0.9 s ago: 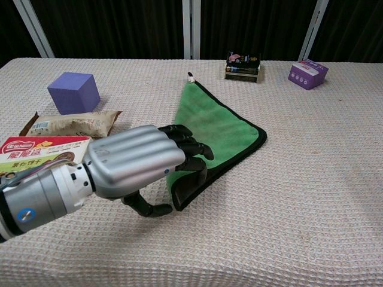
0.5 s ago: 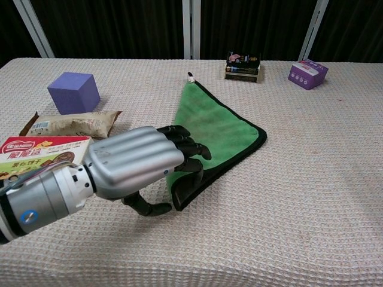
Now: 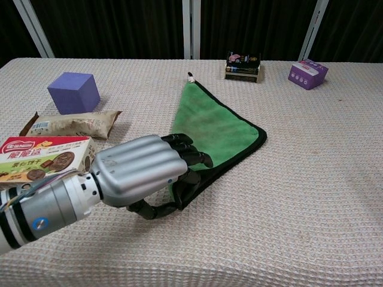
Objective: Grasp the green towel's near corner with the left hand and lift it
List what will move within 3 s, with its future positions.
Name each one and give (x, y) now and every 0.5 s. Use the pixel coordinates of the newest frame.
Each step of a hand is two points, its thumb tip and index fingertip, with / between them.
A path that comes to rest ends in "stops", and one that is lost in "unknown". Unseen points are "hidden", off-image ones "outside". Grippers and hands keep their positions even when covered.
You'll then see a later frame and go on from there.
green towel with black trim: (209, 140) (208, 142) (194, 156) (196, 150) (198, 142) (200, 136) (199, 133)
left robot hand: (176, 206)/(184, 199) (175, 199)/(181, 194) (142, 190)/(149, 184) (178, 129)/(184, 123) (187, 106)/(192, 100) (193, 100)/(198, 94) (190, 96)/(203, 72)

